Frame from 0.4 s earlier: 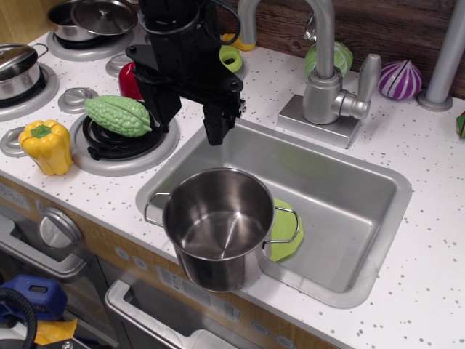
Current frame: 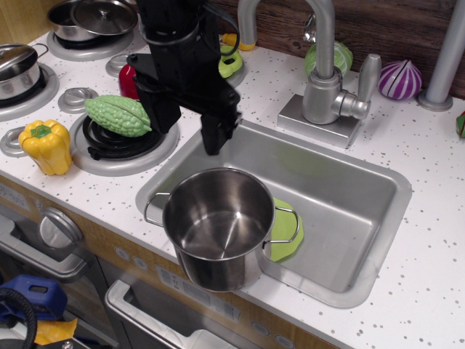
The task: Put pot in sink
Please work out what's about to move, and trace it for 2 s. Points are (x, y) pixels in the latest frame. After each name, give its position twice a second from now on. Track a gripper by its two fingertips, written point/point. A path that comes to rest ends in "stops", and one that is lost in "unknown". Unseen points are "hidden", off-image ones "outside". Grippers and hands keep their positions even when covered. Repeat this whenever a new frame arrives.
two-handled steel pot: (219, 228) (219, 228) (219, 228) (222, 226) (224, 194)
black robot gripper: (163, 132)/(212, 153) (176, 148)/(207, 184) (188, 163)/(213, 198) (201, 178)/(213, 197) (199, 149)/(207, 162)

